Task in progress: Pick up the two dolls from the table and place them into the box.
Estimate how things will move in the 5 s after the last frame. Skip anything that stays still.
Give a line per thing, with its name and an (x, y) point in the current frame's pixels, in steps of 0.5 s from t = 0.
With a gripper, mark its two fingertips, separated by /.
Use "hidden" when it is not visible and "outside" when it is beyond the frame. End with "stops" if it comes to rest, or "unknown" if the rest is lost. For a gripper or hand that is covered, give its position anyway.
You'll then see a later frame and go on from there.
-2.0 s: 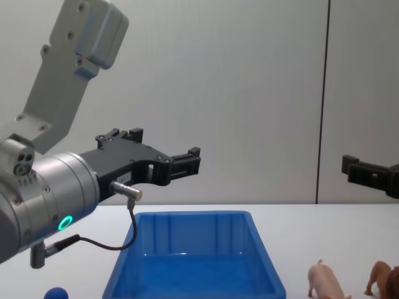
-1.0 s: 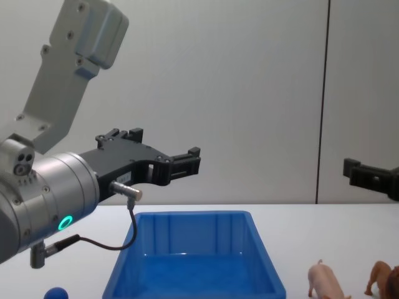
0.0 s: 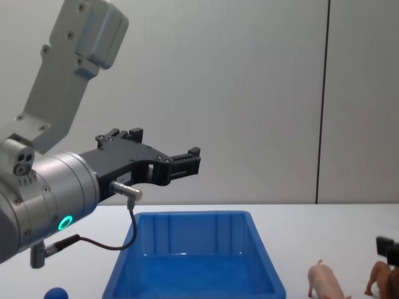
brown toy lion: (387, 283) (387, 283) (387, 283) (370, 249) (349, 206) (329, 164) (259, 164) (185, 289) stops
right gripper: (381, 245)/(398, 232) (381, 284)/(398, 269) (379, 292)/(398, 278) (363, 255)/(387, 244) (342, 210)/(372, 200) (322, 166)/(357, 156) (252, 164)/(284, 156) (217, 179)/(257, 167) (251, 189)/(294, 176) (283, 217)/(326, 203) (297, 254)/(340, 239)

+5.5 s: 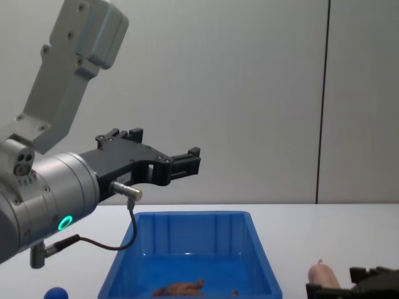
brown toy lion: (183, 291) (183, 291) (183, 291) (183, 291) (178, 292) (171, 293) stops
pink toy pig: (326, 284) (323, 263) (321, 241) (302, 205) (237, 209) (191, 261) (189, 261) stops
left gripper: (138, 134)/(195, 154) (138, 134)/(195, 154) (138, 134)/(195, 154) (138, 134)/(195, 154) (138, 134)/(195, 154) (138, 134)/(195, 154) (137, 134)/(195, 154) (137, 135)/(195, 154) (99, 145)/(158, 168) (46, 189)/(108, 214) (22, 244)/(86, 269)
right gripper: (311, 292)/(355, 275) (313, 273)/(351, 259) (314, 254)/(348, 243) (297, 218)/(327, 209) (242, 187)/(274, 177) (220, 187)/(255, 174) (246, 191)/(284, 176) (272, 195)/(313, 179) (283, 197)/(324, 181) (287, 198)/(328, 182) (288, 198)/(329, 182)

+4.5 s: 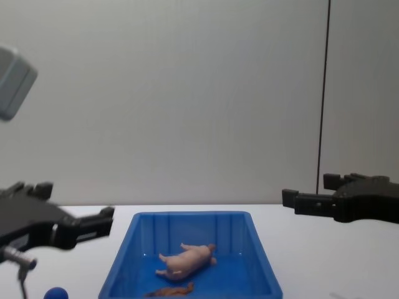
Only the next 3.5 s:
blue round-headed toy figure: (56, 297) hidden (56, 297) (56, 297) (56, 297) (72, 267) (91, 230) (131, 253)
left gripper: (46, 189)/(108, 214) (22, 244)/(86, 269) (16, 281)/(77, 295) (22, 297)/(80, 298) (34, 298)/(75, 298) (55, 268)/(89, 273) (78, 230)/(108, 241) (129, 190)/(168, 211)

